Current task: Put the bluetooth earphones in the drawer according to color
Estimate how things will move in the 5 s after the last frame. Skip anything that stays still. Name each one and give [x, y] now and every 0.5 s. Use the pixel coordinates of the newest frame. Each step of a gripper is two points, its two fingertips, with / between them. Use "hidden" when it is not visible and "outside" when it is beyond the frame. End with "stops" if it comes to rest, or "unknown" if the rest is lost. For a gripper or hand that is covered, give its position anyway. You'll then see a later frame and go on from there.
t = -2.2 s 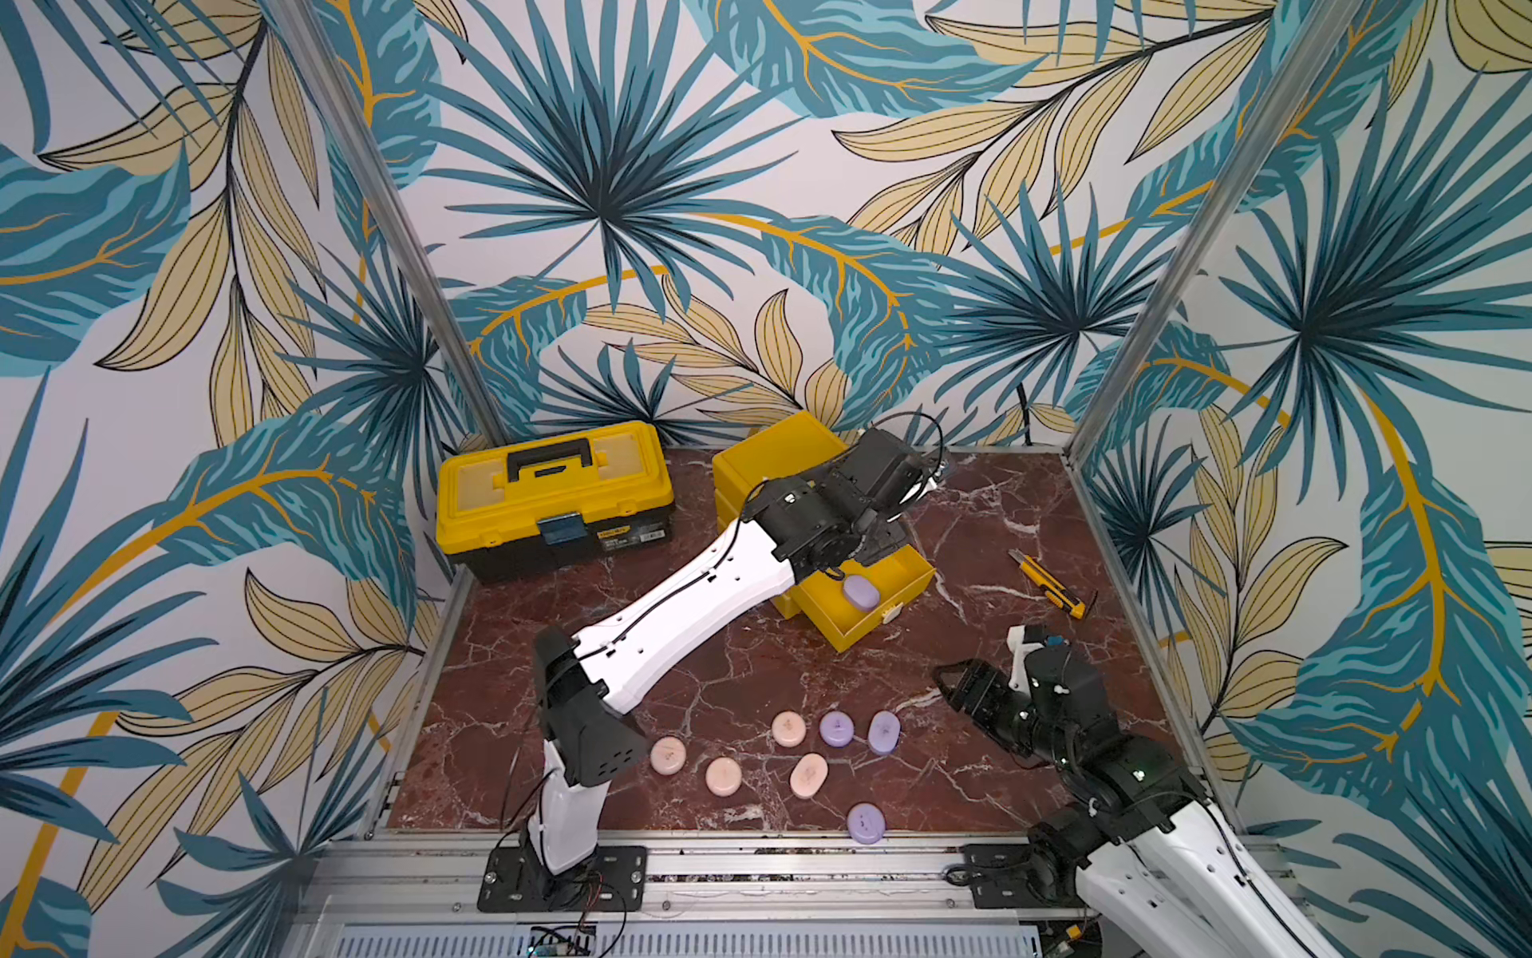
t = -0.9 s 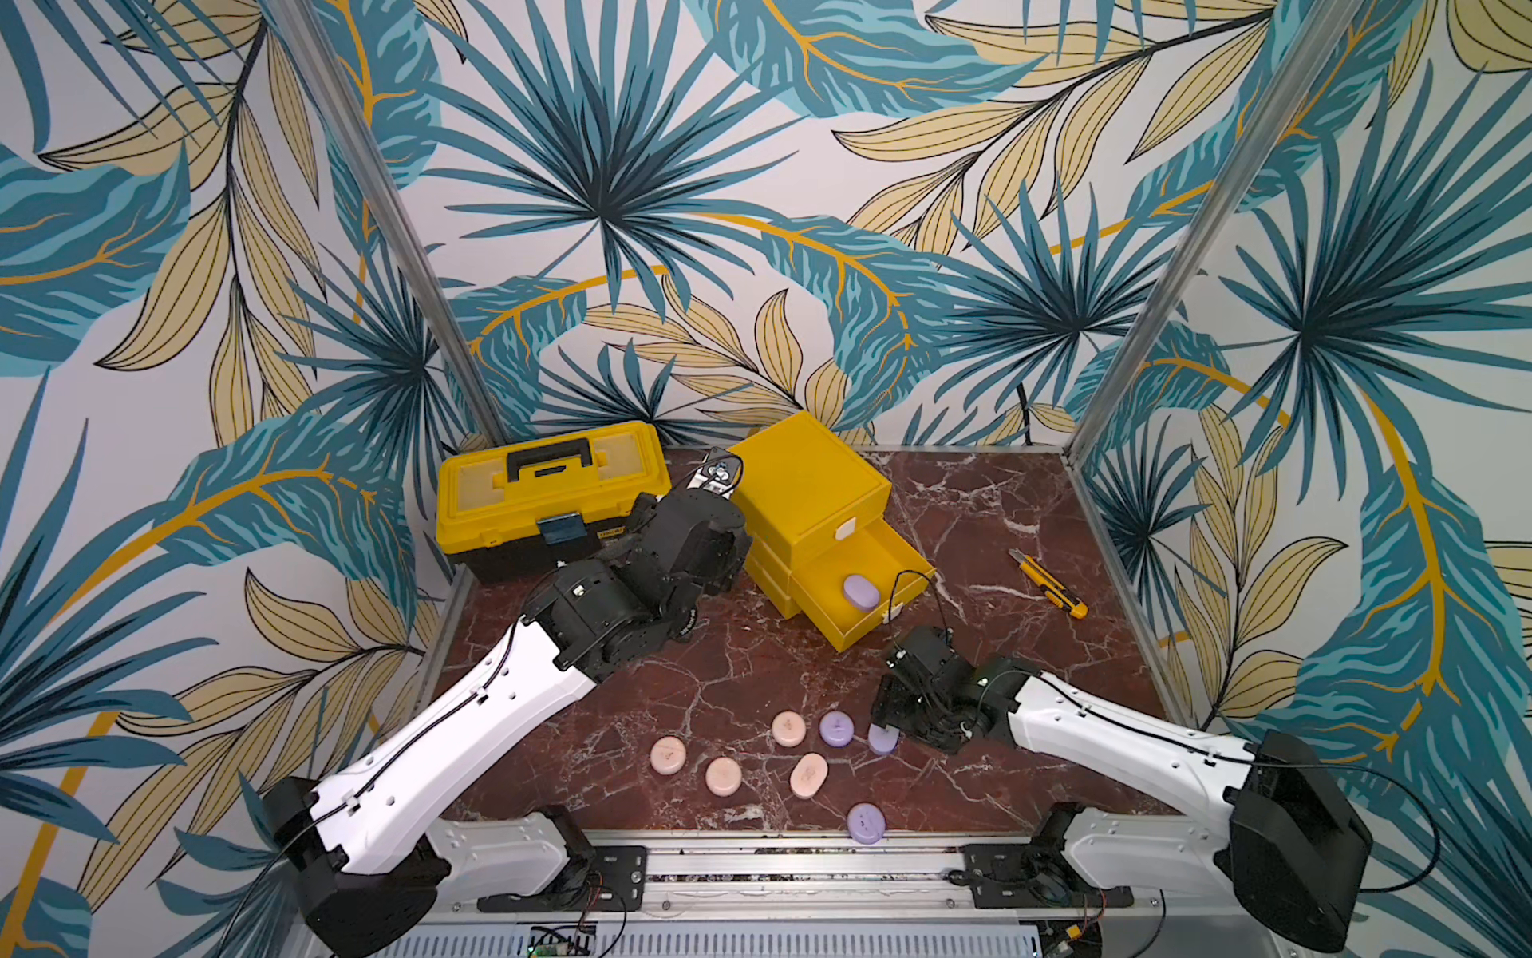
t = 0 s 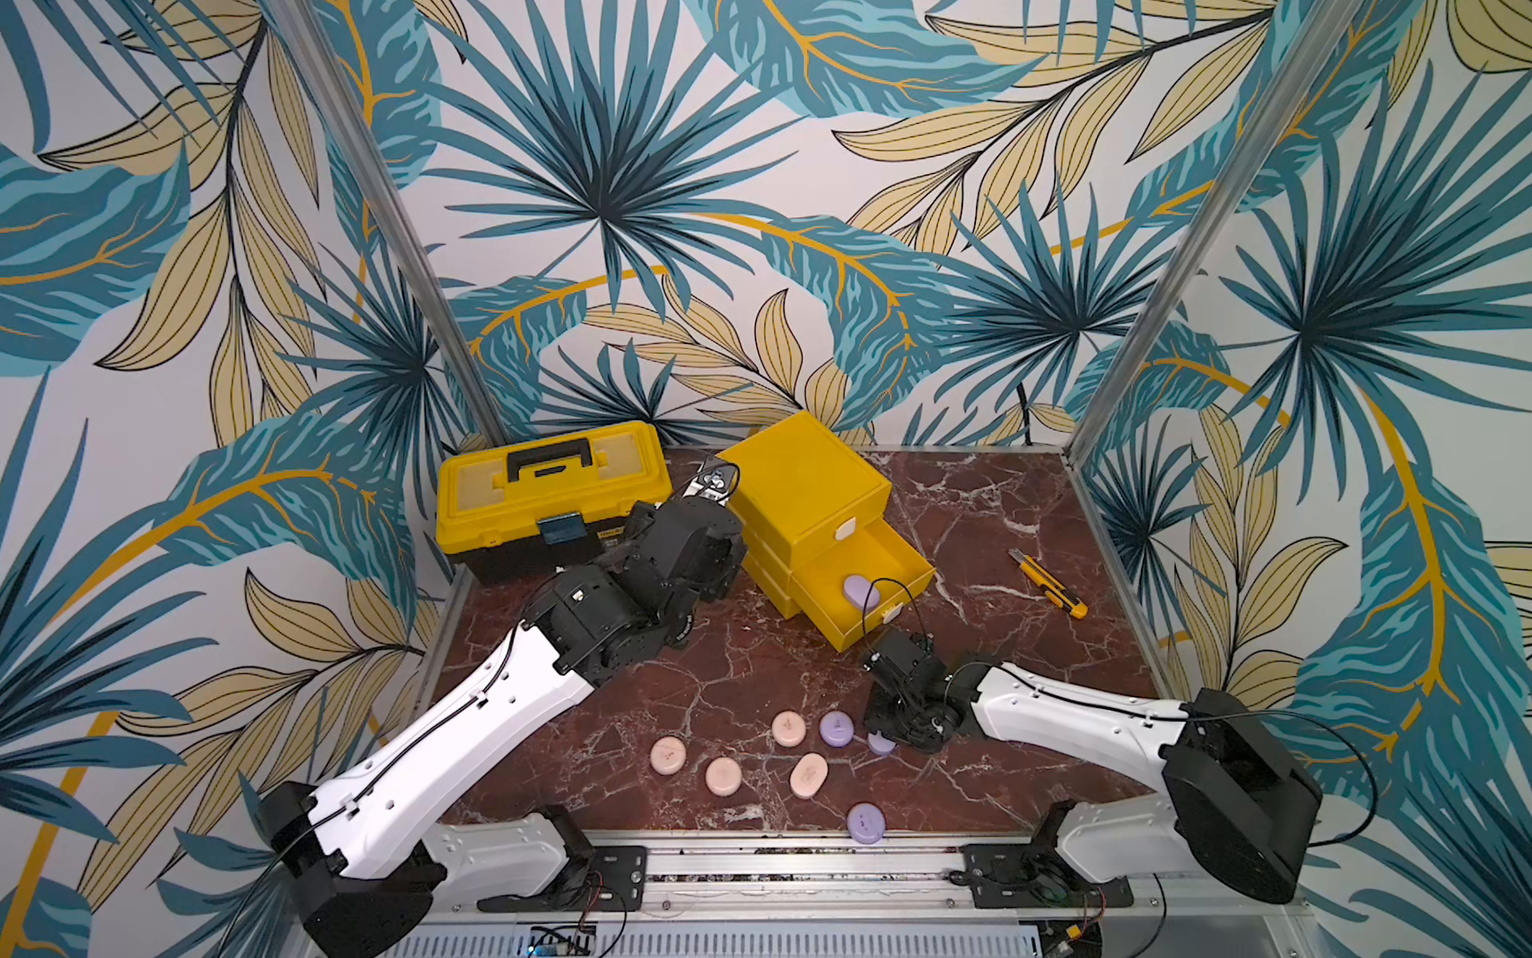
purple earphone case: [881, 733] [888, 728] [914, 630] [903, 565] [888, 563] stops
robot's left gripper: [658, 512]/[721, 536] [659, 513]/[721, 537] [675, 514]/[731, 537] [757, 457]/[792, 470] [780, 481]/[807, 491] stops
robot's right gripper: [867, 719]/[899, 732] [878, 713]/[904, 724] [905, 614]/[931, 625] [892, 551]/[917, 561] [878, 551]/[902, 561] [884, 562]/[908, 571] [883, 556]/[907, 564] [880, 555]/[903, 563] [876, 554]/[902, 562] [878, 541]/[911, 552] [886, 583]/[925, 592]

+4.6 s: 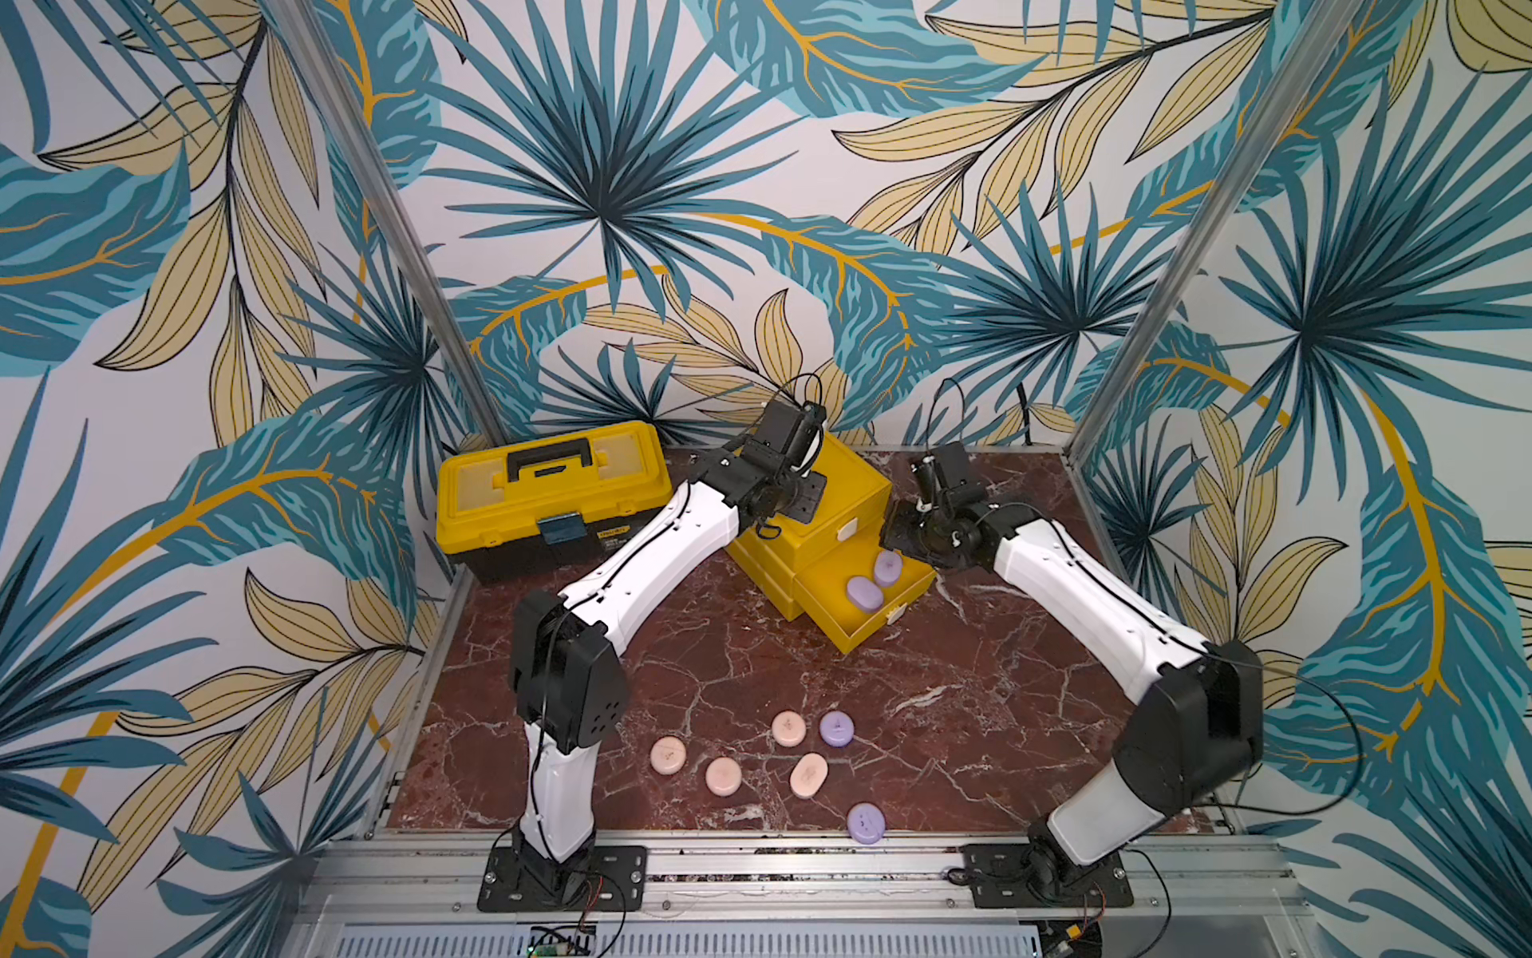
robot's right gripper: [882, 531]/[917, 543] [877, 612]/[917, 618] [858, 761]/[906, 755] [845, 810]/[895, 799] [846, 829]/[895, 818] [853, 829]/[892, 820] [854, 780]/[891, 773] [869, 619]/[905, 621] [840, 582]/[873, 584] [828, 588]/[859, 590] [823, 581]/[853, 583]

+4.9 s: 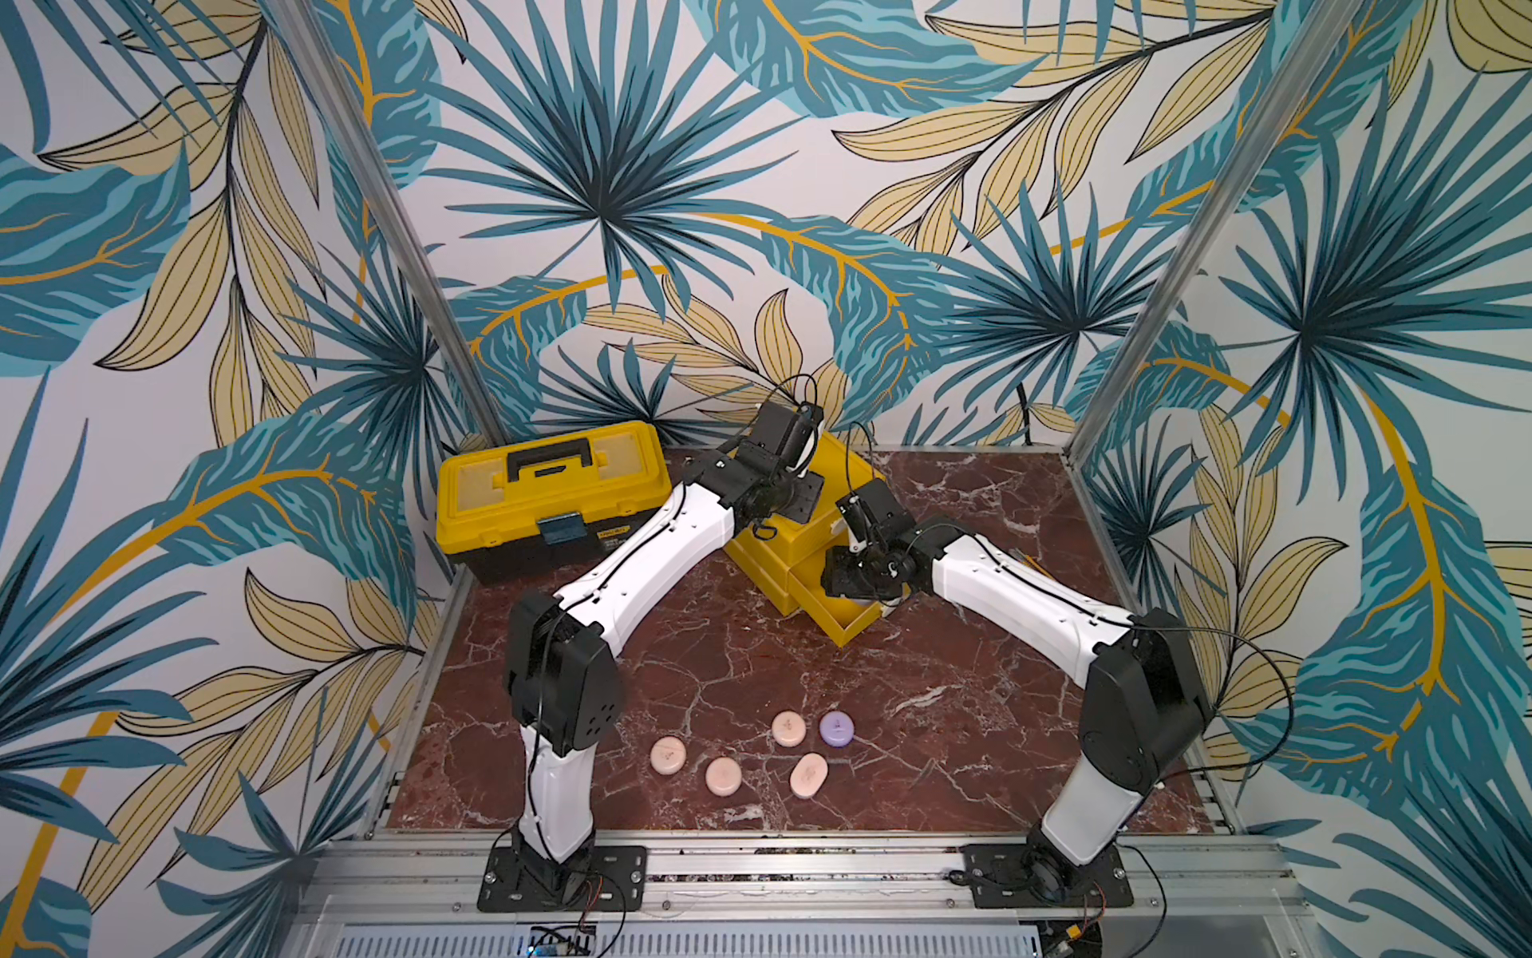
robot's right gripper: [823, 581]/[853, 583] [823, 582]/[857, 584] [825, 583]/[860, 584] [848, 572]/[880, 572] [860, 587]/[891, 587] [873, 598]/[905, 597] [892, 608]/[923, 611] [832, 727]/[875, 722] [812, 728]/[856, 724] stops

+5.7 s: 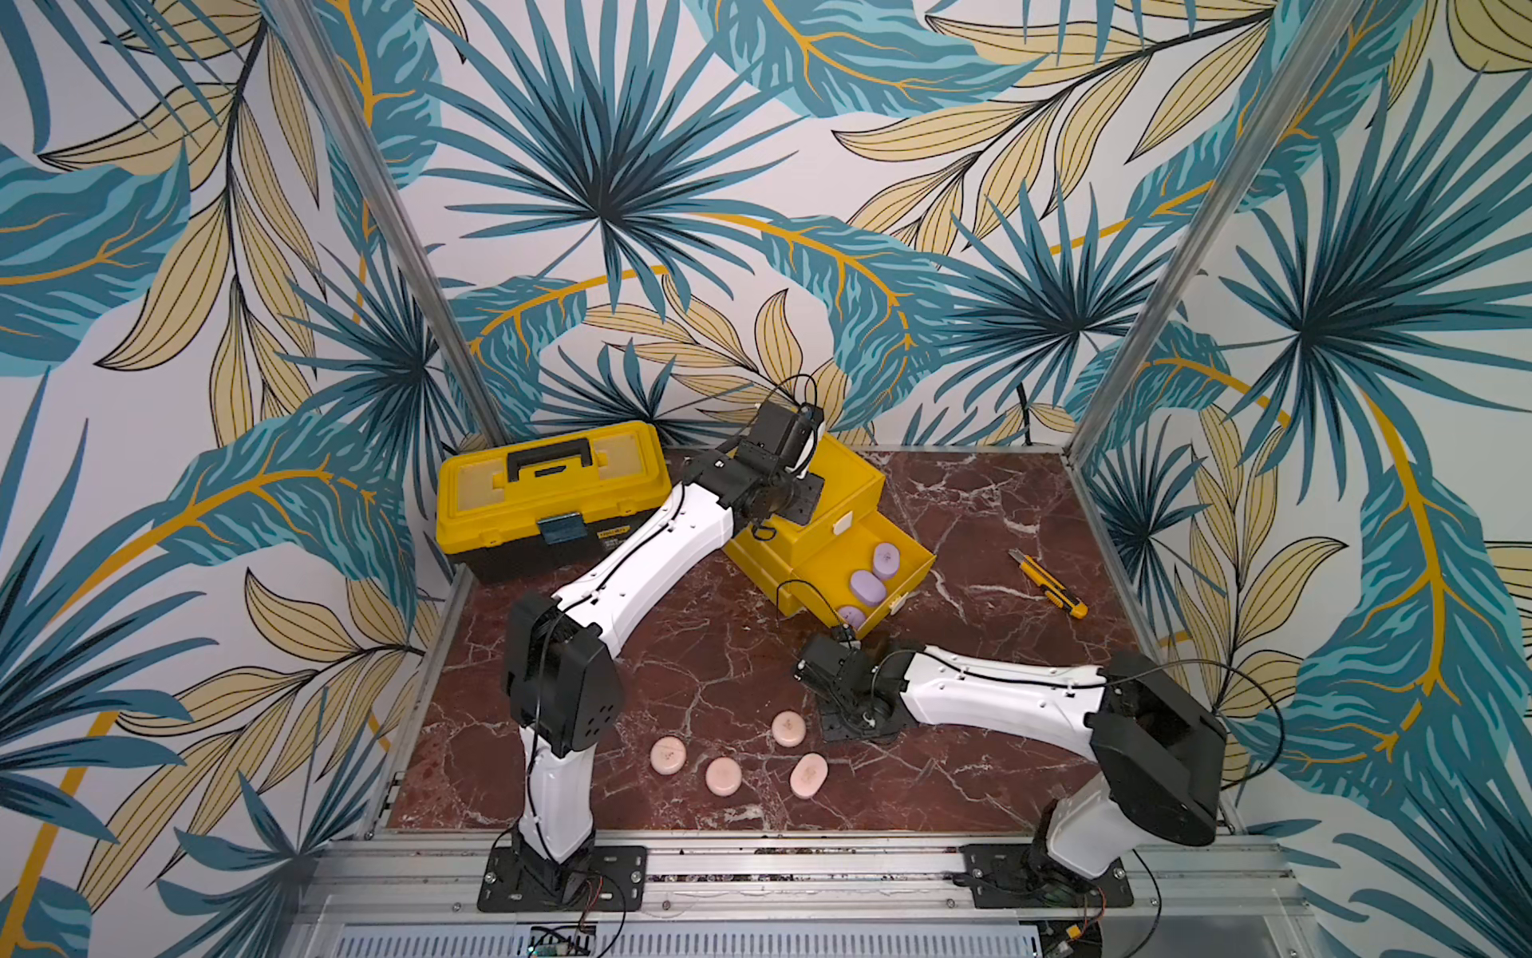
robot's right gripper: [828, 723]/[862, 719] [851, 655]/[886, 654] [864, 575]/[898, 577] [845, 558]/[876, 562] [839, 556]/[869, 562] [828, 562]/[857, 567] [817, 568]/[845, 572] [813, 572]/[841, 575] [812, 572]/[843, 576] [851, 547]/[876, 549] [910, 617]/[912, 617]

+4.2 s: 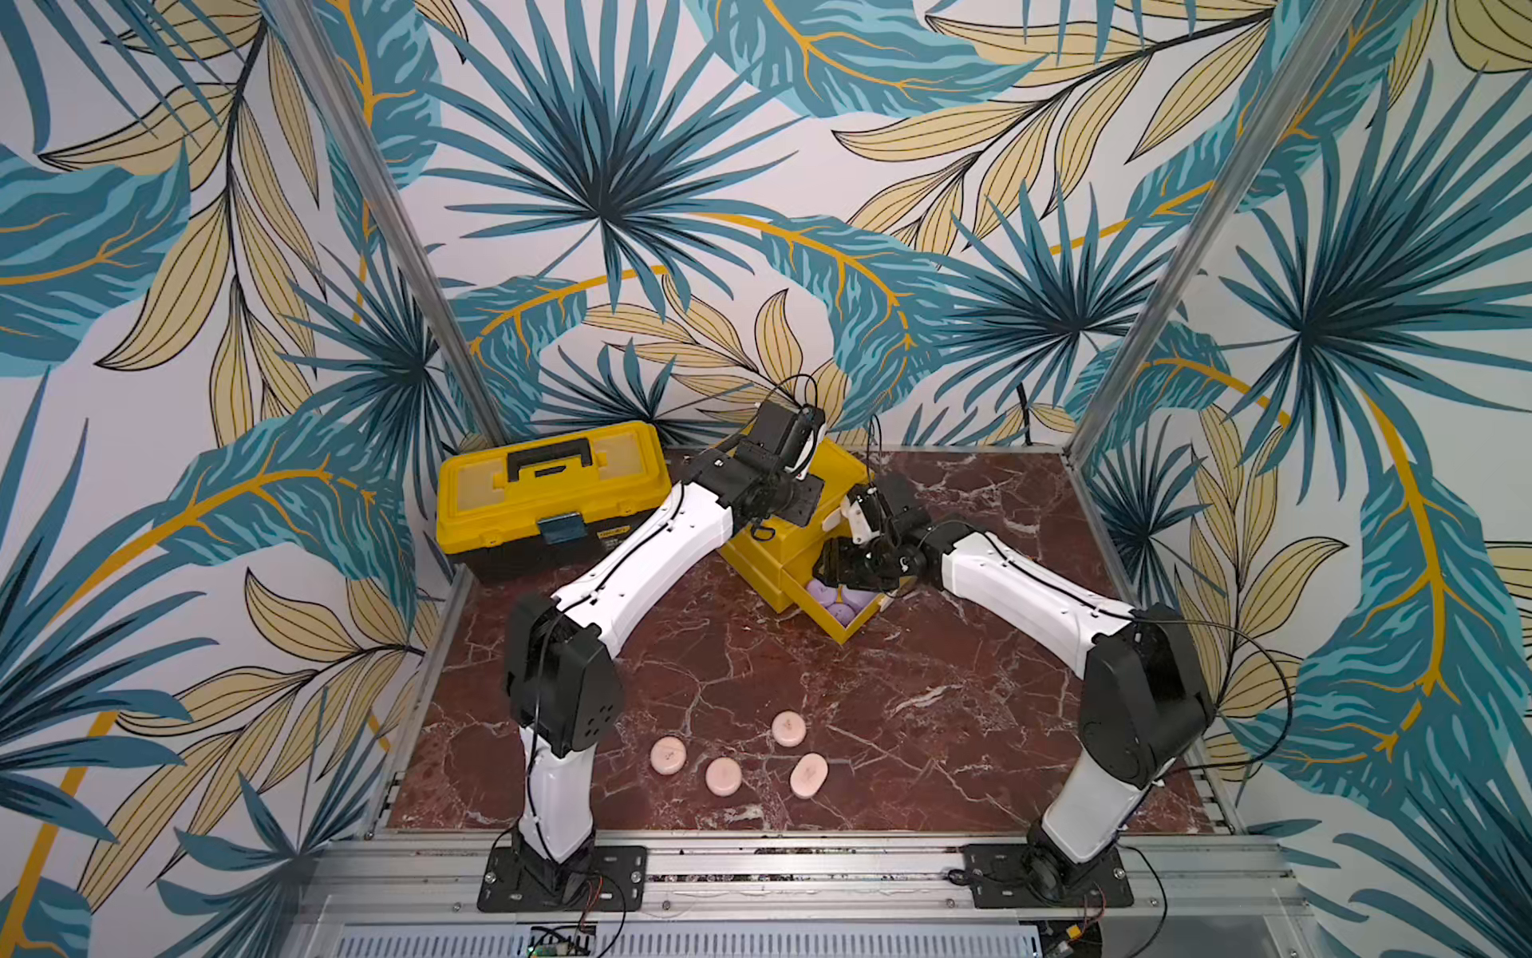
purple earphone case: [823, 589] [823, 589] [823, 589] [806, 572] [798, 564] hidden hidden hidden hidden hidden hidden
purple earphone case: [857, 592] [857, 592] [857, 592] [840, 572] [818, 552] hidden hidden hidden hidden hidden hidden
yellow drawer: [843, 568] [843, 568] [843, 568] [823, 550] [800, 531] [791, 523] stops
robot's right gripper: [813, 571]/[844, 575] [890, 551]/[899, 552] [897, 618]/[899, 618] [863, 596]/[864, 596] [830, 564]/[832, 565] [822, 554]/[824, 555] [816, 550]/[817, 551] [844, 547]/[860, 564] [870, 555]/[878, 569] [883, 433]/[886, 445] [841, 460]/[842, 470]

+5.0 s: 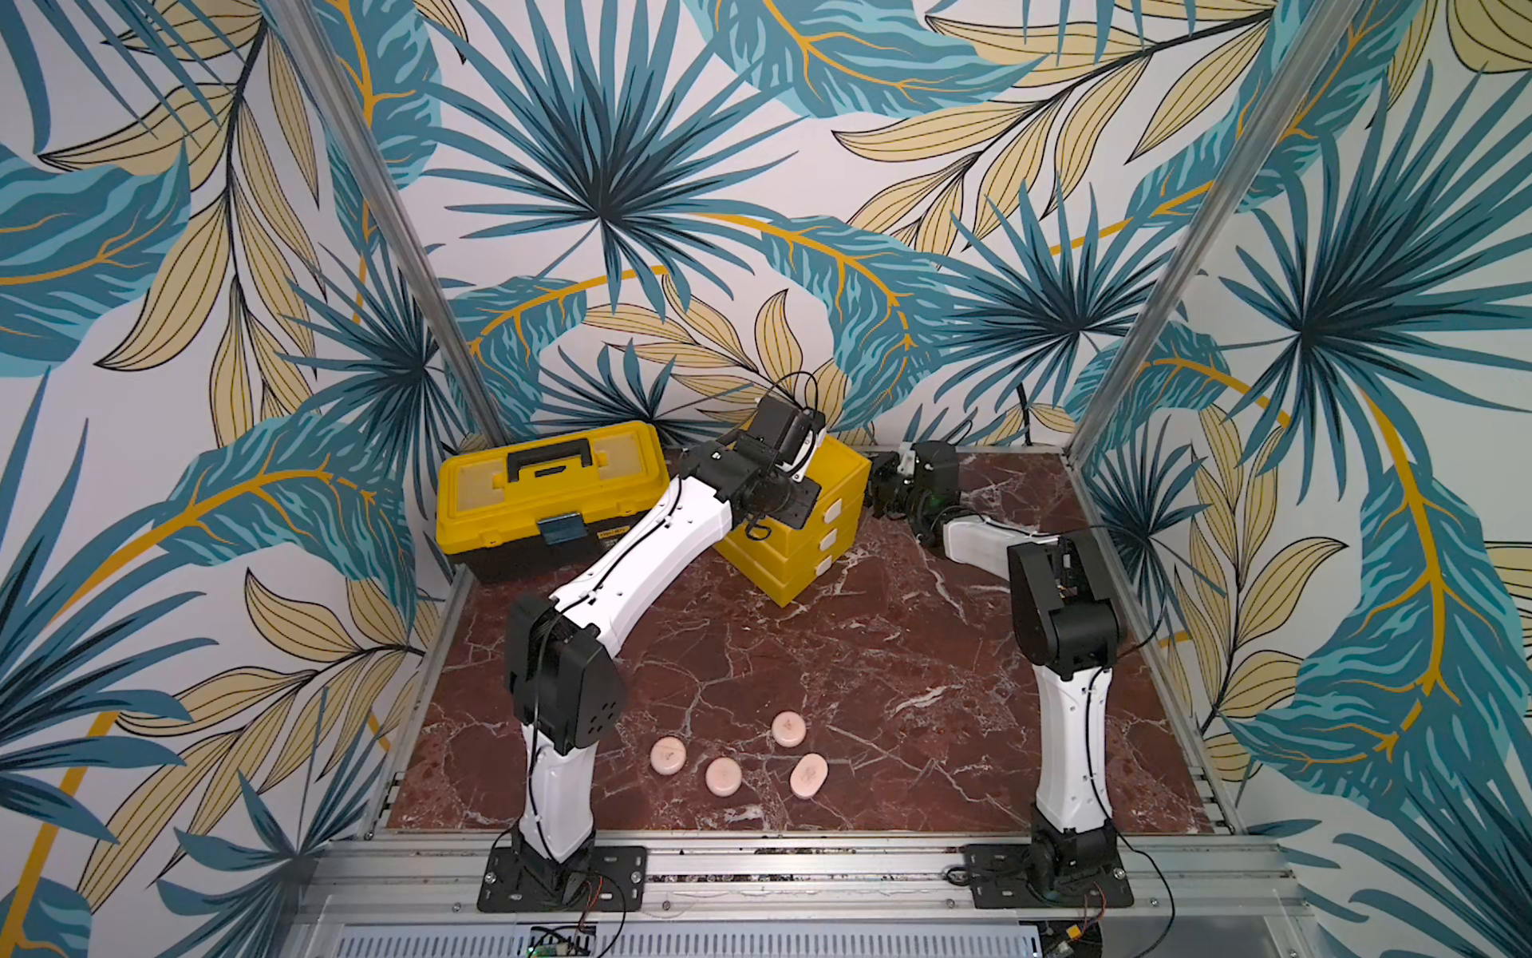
yellow drawer: [788, 544] [786, 549] [784, 554] [783, 558] [783, 558] [783, 558] [785, 563] [794, 579] [812, 606] [821, 623] [823, 623]
robot's right gripper: [841, 460]/[842, 470] [842, 496]/[843, 506] [868, 553]/[873, 569] [822, 605]/[826, 624] [812, 579]/[812, 599] [807, 578]/[807, 599] [807, 583]/[807, 596] [821, 612]/[822, 622] [838, 646]/[839, 657] [848, 666]/[851, 679] [851, 644]/[865, 666]

